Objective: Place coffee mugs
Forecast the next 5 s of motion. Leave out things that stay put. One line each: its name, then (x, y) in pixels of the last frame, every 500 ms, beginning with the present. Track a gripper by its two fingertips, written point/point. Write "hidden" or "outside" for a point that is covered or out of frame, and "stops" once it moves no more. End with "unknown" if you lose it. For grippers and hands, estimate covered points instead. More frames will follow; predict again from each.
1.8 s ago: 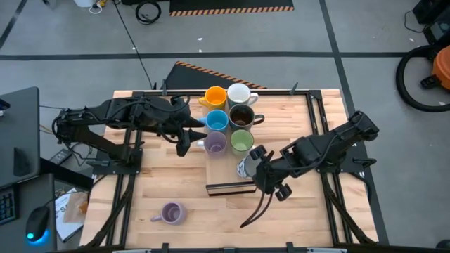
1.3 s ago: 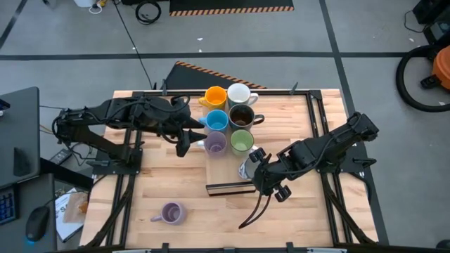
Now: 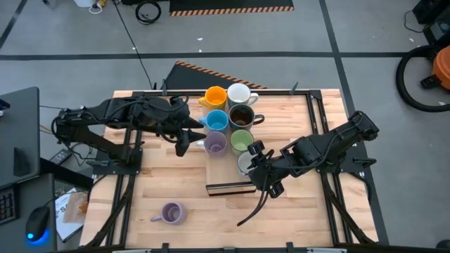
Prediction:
lavender mug: (172, 214) (172, 214) (172, 214) (172, 214) (172, 214) (172, 214) (174, 198) (175, 182) (186, 176) (200, 172) (214, 169)
robot's left gripper: (204, 127)/(206, 136) (201, 135)/(201, 144) (176, 184)/(172, 195) (164, 210)/(163, 222) (171, 220)/(170, 231) (171, 218)/(171, 226) (171, 216)/(171, 218) (168, 197)/(168, 199) (191, 175)/(191, 176) (205, 180)/(204, 181) (210, 178)/(209, 180)
robot's right gripper: (252, 175)/(249, 168) (251, 173)/(248, 166) (263, 159)/(263, 151) (264, 147)/(265, 139) (264, 147)/(265, 139) (263, 147)/(265, 140) (263, 147)/(265, 140) (263, 147)/(265, 139) (263, 144)/(264, 137) stops

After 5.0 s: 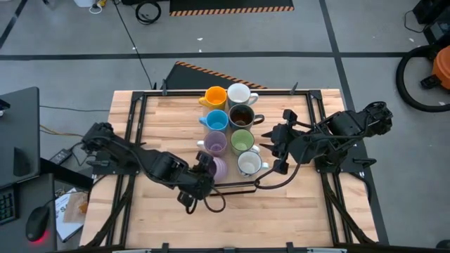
robot's left gripper: (210, 178)/(209, 180) (211, 178)/(210, 180) (216, 175)/(213, 182) (217, 172)/(214, 180) (206, 150)/(205, 159) (180, 127)/(180, 133) (167, 116)/(168, 121) (160, 114)/(160, 118) (156, 118)/(156, 122) (159, 121)/(158, 124) (170, 129)/(169, 130)
robot's right gripper: (261, 144)/(262, 136) (259, 144)/(261, 137) (259, 144)/(261, 137) (261, 142)/(262, 134) (273, 131)/(274, 124) (285, 124)/(286, 117) (292, 123)/(292, 118) (290, 125)/(289, 121) (289, 125)/(288, 123) (289, 127)/(289, 126) (286, 129)/(286, 129)

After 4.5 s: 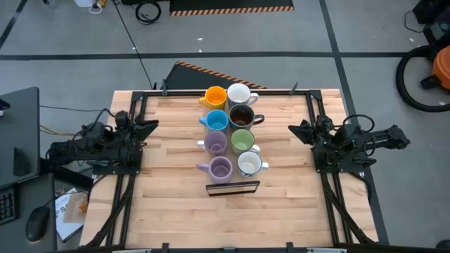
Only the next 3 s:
robot's left gripper: (159, 121)/(158, 124) (170, 129)/(169, 130) (174, 135)/(175, 138) stops

